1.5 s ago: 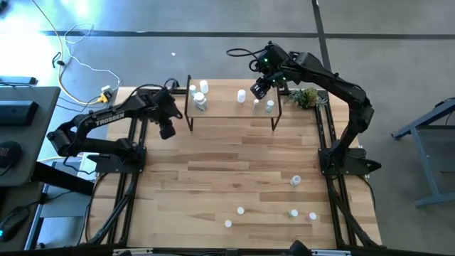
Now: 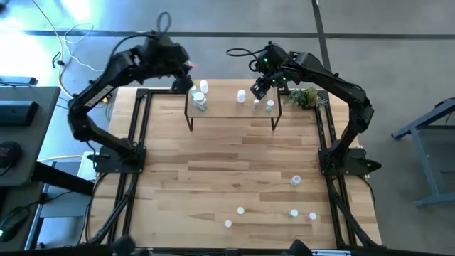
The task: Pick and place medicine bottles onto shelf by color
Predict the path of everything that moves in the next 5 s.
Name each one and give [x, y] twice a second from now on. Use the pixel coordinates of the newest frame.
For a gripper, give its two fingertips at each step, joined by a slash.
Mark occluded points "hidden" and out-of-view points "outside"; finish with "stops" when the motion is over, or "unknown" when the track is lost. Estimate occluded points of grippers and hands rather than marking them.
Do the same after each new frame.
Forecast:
small red bottle with white cap: [189, 65] hidden hidden hidden hidden hidden [214, 108] stops
robot's left gripper: [188, 62]/[191, 67] [212, 84]/[214, 89] [215, 97]/[216, 102] [216, 104]/[216, 109] [216, 104]/[216, 109] [216, 103]/[216, 110] [213, 96]/[214, 105] [213, 97]/[213, 105] [210, 108]/[209, 117] [204, 131]/[202, 139] [192, 145]/[191, 153]
robot's right gripper: [258, 85]/[262, 80] [257, 85]/[262, 80] [257, 85]/[262, 80] [257, 85]/[262, 80] [257, 85]/[262, 80] [258, 88]/[263, 84] [257, 93]/[262, 89] [257, 97]/[262, 92] [258, 119]/[263, 114] [263, 134]/[269, 129] [278, 159]/[283, 154]

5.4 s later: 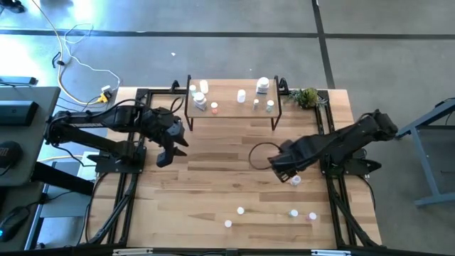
white bottle with purple label: [295, 181] hidden hidden hidden hidden hidden hidden hidden hidden hidden [236, 146]
robot's left gripper: [188, 147]/[187, 155] [187, 151]/[185, 160] [187, 152]/[185, 160] [187, 152]/[185, 160] [187, 152]/[185, 160] [187, 146]/[188, 155] [187, 144]/[188, 152] [188, 144]/[188, 152] [188, 144]/[188, 152] [189, 143]/[188, 152] [200, 129]/[200, 138]
robot's right gripper: [291, 170]/[297, 166] [301, 173]/[307, 169] [295, 180]/[305, 176] [292, 182]/[301, 178] [292, 187]/[296, 178] [295, 185]/[291, 175] [294, 178]/[290, 168] [295, 177]/[293, 171] [285, 181]/[284, 176] [252, 175]/[254, 169] [233, 153]/[235, 148]

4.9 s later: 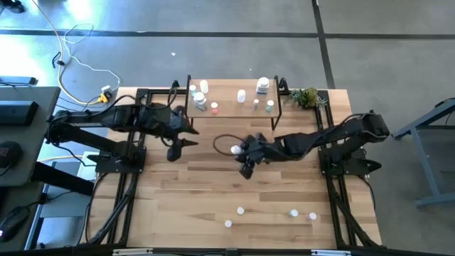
white bottle with purple label: [237, 151] [232, 127] [232, 120] [234, 118] [233, 118] [232, 118] [232, 117] [231, 115] [231, 115] [222, 99] [219, 89]
robot's left gripper: [199, 134]/[198, 143] [209, 110]/[210, 119] [223, 109]/[224, 117] [227, 112]/[228, 121] [229, 113]/[229, 124] [232, 113]/[232, 124] [230, 112]/[230, 122] [230, 113]/[229, 119] [229, 113]/[229, 119] [223, 99]/[224, 105] [216, 77]/[218, 82]
robot's right gripper: [235, 158]/[238, 153] [228, 130]/[231, 125] [230, 125]/[232, 120] [232, 126]/[234, 120] [233, 127]/[235, 121] [231, 127]/[232, 122] [229, 126]/[230, 120] [228, 123]/[229, 117] [228, 122]/[230, 113] [230, 115]/[234, 105] [231, 111]/[236, 102]

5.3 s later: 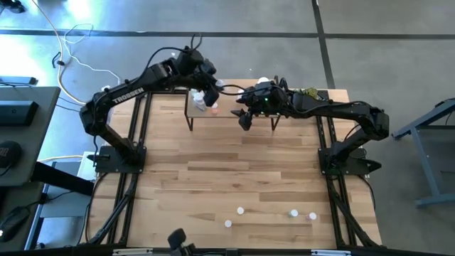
white bottle with purple label: [218, 85] [227, 102] [227, 105] stops
robot's left gripper: [220, 84]/[223, 89] [226, 98]/[228, 103] [226, 103]/[228, 108] [225, 102]/[228, 108] [225, 101]/[228, 107] [225, 99]/[228, 108] [223, 95]/[226, 105] [214, 109]/[215, 119] [209, 148]/[207, 158] [202, 169]/[199, 179] [201, 170]/[198, 180]
robot's right gripper: [231, 111]/[236, 102] [241, 95]/[249, 87] [242, 94]/[250, 87] [242, 95]/[250, 87] [243, 96]/[250, 88] [242, 98]/[250, 91] [240, 106]/[246, 98] [245, 143]/[249, 134] [244, 175]/[246, 164] [240, 204]/[241, 191] [238, 216]/[239, 203]

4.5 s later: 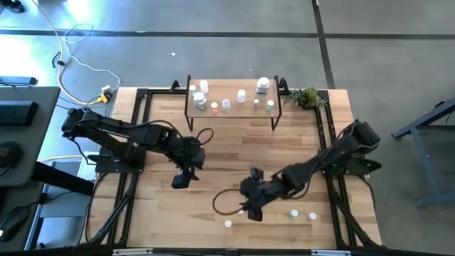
small yellow bottle with white cap: [240, 211] [240, 211] [240, 211] [240, 211] [237, 202] [238, 158] [256, 99] [263, 68] [251, 64] [244, 71] [244, 79]
robot's left gripper: [202, 169]/[199, 179] [201, 170]/[198, 180] [201, 170]/[199, 180] [201, 170]/[198, 180] [201, 170]/[199, 180] [206, 157]/[205, 167] [213, 133]/[215, 143] [212, 123]/[214, 132] stops
robot's right gripper: [240, 204]/[241, 191] [238, 216]/[239, 203] [238, 216]/[239, 205] [239, 215]/[240, 209] [236, 208]/[237, 204] [235, 163]/[237, 159] [251, 102]/[254, 99] [265, 68]/[268, 65] [250, 61]/[252, 57] [242, 71]/[244, 68] [242, 83]/[244, 80]

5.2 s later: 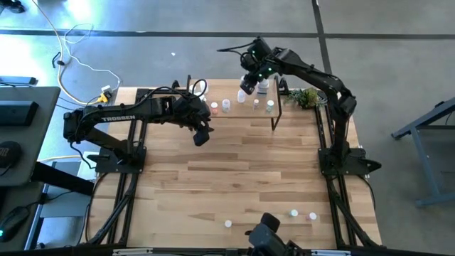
robot's left gripper: [210, 121]/[213, 129] [210, 121]/[213, 129] [210, 121]/[213, 129] [210, 121]/[213, 129] [210, 121]/[213, 129] [210, 120]/[213, 129] [208, 122]/[211, 131] [206, 133]/[207, 143] [204, 142]/[204, 152] [204, 154]/[204, 164] [206, 176]/[203, 187]
robot's right gripper: [242, 83]/[244, 80] [244, 79]/[246, 76] [244, 81]/[246, 78] [245, 82]/[247, 79] [246, 83]/[248, 80] [246, 83]/[249, 78] [248, 77]/[252, 72] [252, 91]/[256, 86] [262, 109]/[266, 104] [274, 139]/[280, 135] [279, 159]/[285, 156]

